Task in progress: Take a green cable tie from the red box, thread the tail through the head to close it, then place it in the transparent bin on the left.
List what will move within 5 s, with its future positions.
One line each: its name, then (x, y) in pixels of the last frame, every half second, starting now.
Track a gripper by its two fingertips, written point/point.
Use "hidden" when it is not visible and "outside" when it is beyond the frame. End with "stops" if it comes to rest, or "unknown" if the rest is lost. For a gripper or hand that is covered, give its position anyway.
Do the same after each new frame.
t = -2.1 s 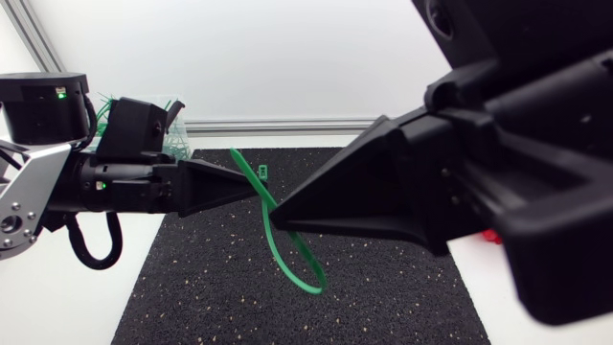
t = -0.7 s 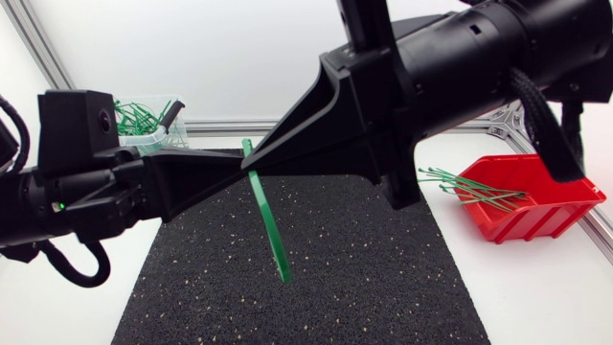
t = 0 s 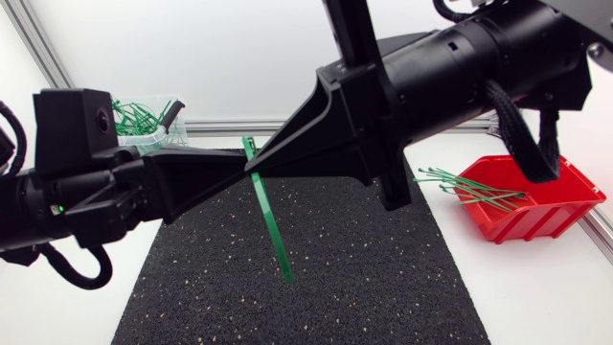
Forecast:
green cable tie: (267, 209) (272, 210) (272, 211) (274, 211) (276, 212) (277, 220) (284, 231) (276, 231) (275, 237) (275, 247) (275, 253)
robot's left gripper: (261, 165)/(261, 165) (263, 166)/(263, 166) (263, 167)/(263, 167) (265, 167)/(265, 167) (270, 171)/(270, 171) (271, 182)/(271, 182) (270, 189)/(270, 189) (265, 188)/(265, 188) (271, 204)/(271, 205) stops
robot's right gripper: (241, 172)/(241, 172) (244, 170)/(244, 170) (246, 173)/(246, 173) (247, 170)/(247, 170) (247, 157)/(247, 157) (247, 165)/(247, 165) (247, 171)/(247, 171) (266, 135)/(283, 173) (247, 156)/(264, 186) (235, 170)/(245, 185) (240, 177)/(241, 178)

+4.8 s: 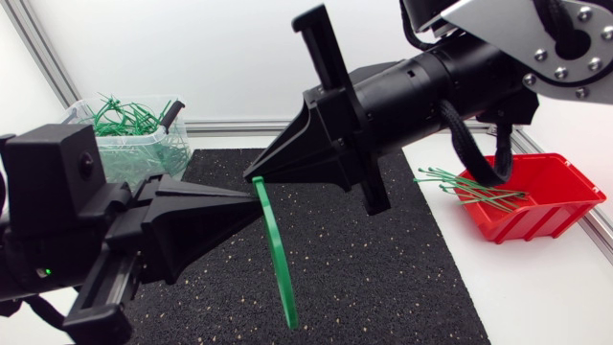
green cable tie: (276, 252) (273, 260) (265, 269) (188, 174) (125, 100) (122, 109) (120, 119) stops
robot's left gripper: (269, 207)/(269, 207) (270, 222)/(270, 222) (268, 225)/(268, 225) (212, 171)/(212, 171) (94, 70)/(94, 70) (48, 56)/(51, 57) (47, 86)/(88, 93) (59, 82)/(107, 92) (47, 98)/(103, 106) (51, 142)/(110, 149) (61, 185)/(119, 191)
robot's right gripper: (239, 177)/(241, 180) (240, 183)/(240, 183) (246, 187)/(247, 188) (302, 178)/(341, 197) (382, 137)/(426, 143) (414, 138)/(460, 140) (420, 149)/(467, 149) (466, 119)/(516, 119) (522, 121)/(584, 117) (530, 146)/(596, 143) (506, 182)/(567, 180)

